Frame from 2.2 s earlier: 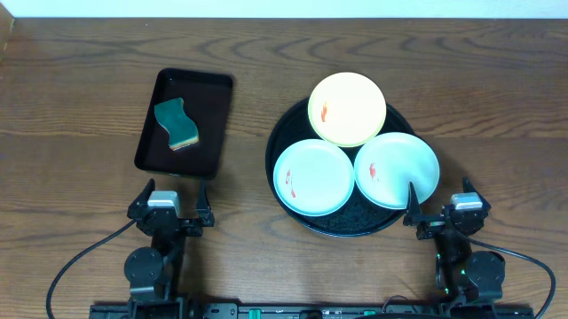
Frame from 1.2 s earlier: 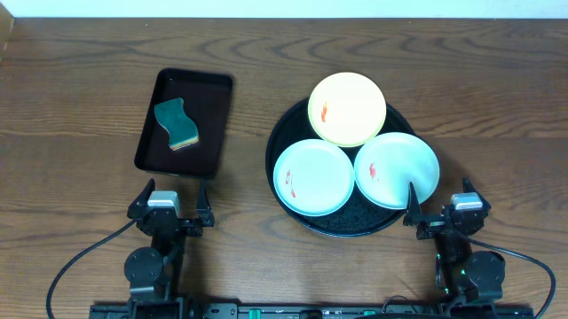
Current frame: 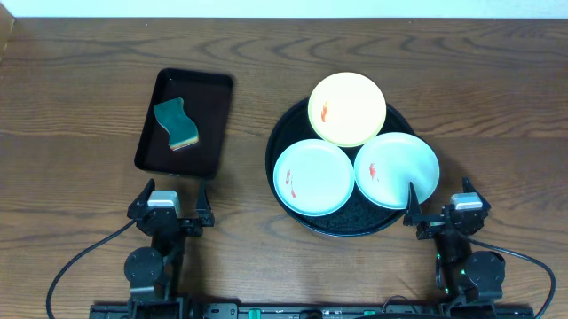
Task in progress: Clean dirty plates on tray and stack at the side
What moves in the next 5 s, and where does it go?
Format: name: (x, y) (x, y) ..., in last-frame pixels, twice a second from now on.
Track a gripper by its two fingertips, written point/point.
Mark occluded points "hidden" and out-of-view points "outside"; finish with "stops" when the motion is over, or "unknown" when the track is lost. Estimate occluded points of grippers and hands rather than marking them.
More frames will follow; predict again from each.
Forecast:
robot's left gripper: (154, 181)/(201, 181) (154, 181)/(201, 181) (181, 179)/(223, 186) (212, 179)/(247, 212) (186, 177)/(226, 176) (182, 181)/(221, 169) (142, 136)/(183, 115) (137, 120)/(173, 97) (152, 139)/(184, 117) (154, 136)/(185, 115) (163, 133)/(190, 116)

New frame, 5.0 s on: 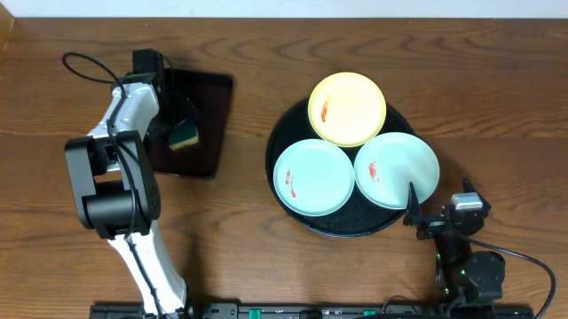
green and yellow sponge: (177, 123) (177, 122) (172, 105) (169, 96) (175, 119) (176, 114) (178, 117) (183, 112) (184, 117) (183, 112) (205, 105)
robot's left gripper: (163, 133)/(190, 116) (172, 128)/(181, 123) (178, 113)/(181, 111) (161, 86)/(164, 84) (174, 124)/(177, 121) (165, 113)/(168, 110) (172, 118)/(175, 115) (180, 128)/(183, 125) (169, 102)/(173, 99) (180, 116)/(183, 114) (204, 100)/(207, 98)

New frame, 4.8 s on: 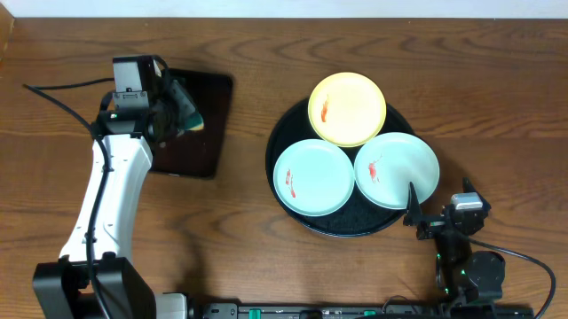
green and yellow sponge: (186, 105) (228, 105) (264, 130) (303, 159) (310, 170) (318, 175) stops
robot's left gripper: (180, 104)/(184, 101) (234, 104)/(237, 103) (259, 129)/(264, 128) (307, 155)/(311, 154) (306, 168)/(310, 167) (315, 174)/(319, 173) (312, 170)/(316, 169) (310, 171)/(316, 170) (300, 174)/(327, 166) (309, 171)/(318, 168) (311, 170)/(317, 169)
robot's right gripper: (411, 183)/(462, 179) (411, 183)/(461, 179) (411, 183)/(461, 179) (411, 183)/(462, 179) (412, 183)/(462, 179) (412, 182)/(462, 177) (402, 183)/(449, 167) (408, 136)/(454, 126) (381, 127)/(407, 120) (376, 129)/(390, 126) (350, 142)/(361, 139)

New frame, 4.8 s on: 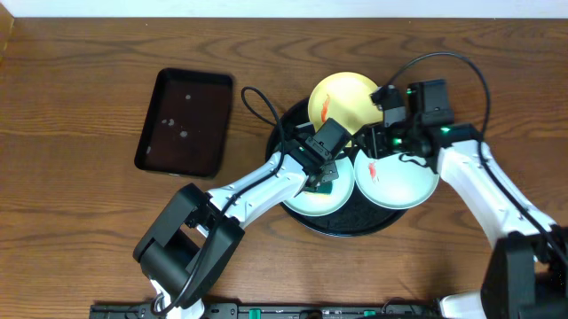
green and yellow sponge: (319, 175) (319, 175) (319, 175) (319, 175) (319, 175) (321, 173) (321, 173) (309, 177) (307, 170) (313, 163) (308, 171)
robot's left gripper: (311, 170)/(317, 169) (311, 170)/(317, 169) (311, 170)/(317, 169) (311, 170)/(317, 168) (311, 170)/(317, 168) (317, 167)/(320, 166) (316, 168)/(320, 167) (294, 179)/(296, 179) (269, 170)/(271, 169) (305, 159)/(307, 158) (297, 170)/(299, 169)
robot's right gripper: (355, 138)/(369, 134) (342, 152)/(351, 149) (343, 156)/(352, 153) (342, 159)/(346, 157) (345, 161)/(347, 160) (343, 159)/(343, 159) stops

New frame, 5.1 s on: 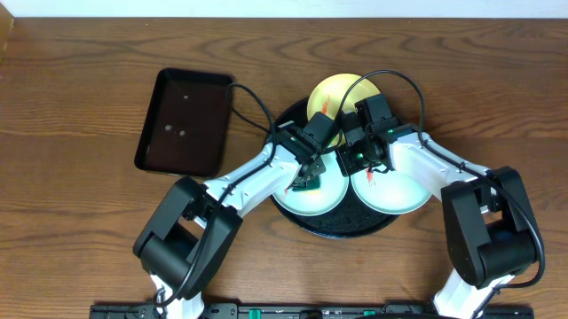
green and yellow sponge: (307, 172) (294, 176) (298, 170) (302, 167) (299, 175) (282, 175) (270, 166) (296, 174) (292, 179) (275, 177) hidden
light blue plate: (392, 175) (388, 177) (387, 179) (387, 180) (387, 180) (387, 180) (387, 181) stops
robot's left gripper: (295, 170)/(297, 169) (277, 176)/(279, 175) (262, 175)/(264, 174) (295, 166)/(297, 165) (288, 175)/(290, 174) (269, 179)/(271, 178) (259, 155)/(261, 154) (299, 174)/(301, 173) (276, 179)/(278, 178) (245, 169)/(247, 168) (201, 146)/(203, 145)

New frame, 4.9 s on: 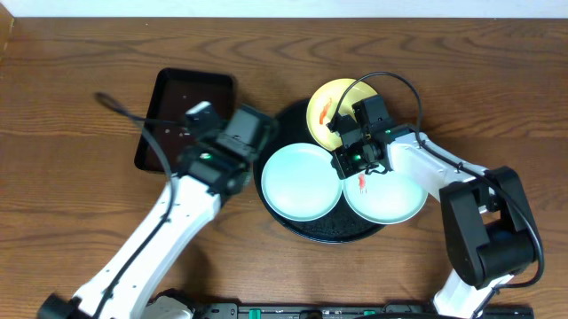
light blue plate: (302, 182) (309, 147) (311, 134) (313, 122) (314, 112) (313, 120) (326, 115) (449, 91) (437, 108) stops
robot's left gripper: (214, 147)/(216, 146) (170, 147)/(173, 146) (165, 133)/(167, 132) (167, 133)/(169, 132) (178, 130)/(180, 129) (173, 134)/(175, 134) (173, 135)/(175, 134) (174, 137)/(176, 136) stops
robot's right gripper: (334, 164)/(334, 164) (347, 124)/(347, 124) (348, 111)/(348, 111) (349, 107)/(349, 107) (343, 106)/(343, 106) (342, 107)/(342, 107) (368, 103)/(368, 103) (488, 112)/(488, 112) (464, 114)/(475, 125) (392, 98)/(411, 104) (373, 119)/(385, 121)

